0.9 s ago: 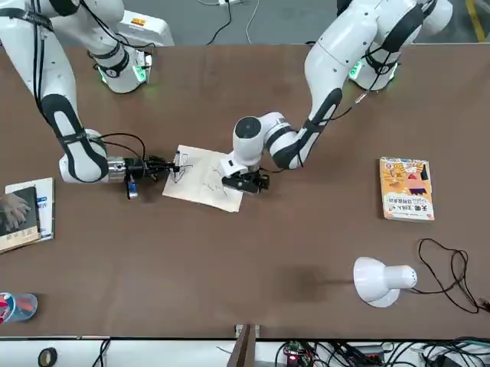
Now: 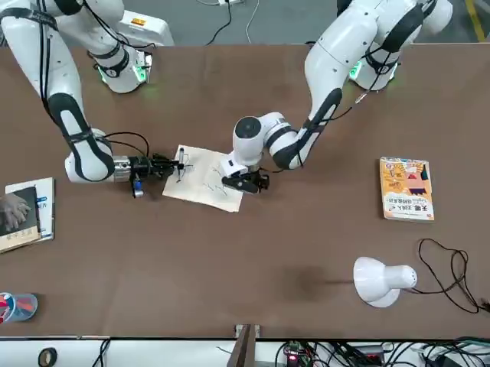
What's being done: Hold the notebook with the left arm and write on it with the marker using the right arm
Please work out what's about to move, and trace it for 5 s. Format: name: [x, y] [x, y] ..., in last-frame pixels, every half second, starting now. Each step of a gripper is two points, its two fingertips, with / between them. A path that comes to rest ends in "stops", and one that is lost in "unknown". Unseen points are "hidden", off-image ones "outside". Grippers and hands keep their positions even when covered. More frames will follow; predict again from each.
blue and white marker: [181, 163] [185, 161] [187, 161] [188, 161] [183, 162] [167, 165] [131, 167] [106, 181] [91, 189] [87, 194] [89, 197]
left gripper: [184, 167]/[182, 164] [188, 165]/[187, 162] [190, 165]/[188, 162] [191, 165]/[190, 162] [186, 165]/[185, 163] [171, 168]/[169, 166] [135, 169]/[133, 167] [110, 182]/[109, 180] [96, 189]/[94, 188] [92, 194]/[90, 192] [94, 196]/[92, 194]
right gripper: [227, 184]/[228, 181] [227, 184]/[228, 181] [227, 184]/[228, 181] [227, 184]/[228, 181] [227, 184]/[228, 181] [227, 184]/[228, 181] [227, 184]/[228, 181] [227, 187]/[228, 184] [231, 183]/[232, 180] [245, 183]/[247, 180] [269, 190]/[270, 187]

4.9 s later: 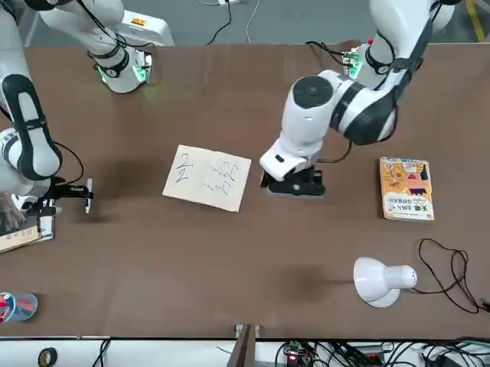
left gripper: [93, 196]/[92, 194] [95, 196]/[93, 194] [97, 196]/[95, 194] [97, 196]/[94, 195] [90, 200]/[88, 198] [80, 195]/[79, 192] [71, 183]/[71, 178] [49, 163]/[50, 157] [18, 137]/[21, 130] [11, 137]/[13, 130] [13, 141]/[16, 135]
right gripper: [263, 187]/[264, 184] [295, 202]/[295, 199] [325, 212]/[324, 208] [353, 213]/[352, 209] [375, 211]/[374, 208] [390, 200]/[389, 196] [403, 183]/[402, 180] [421, 169]/[420, 165] [443, 155]/[441, 151] [453, 146]/[451, 142] [456, 140]/[454, 136]

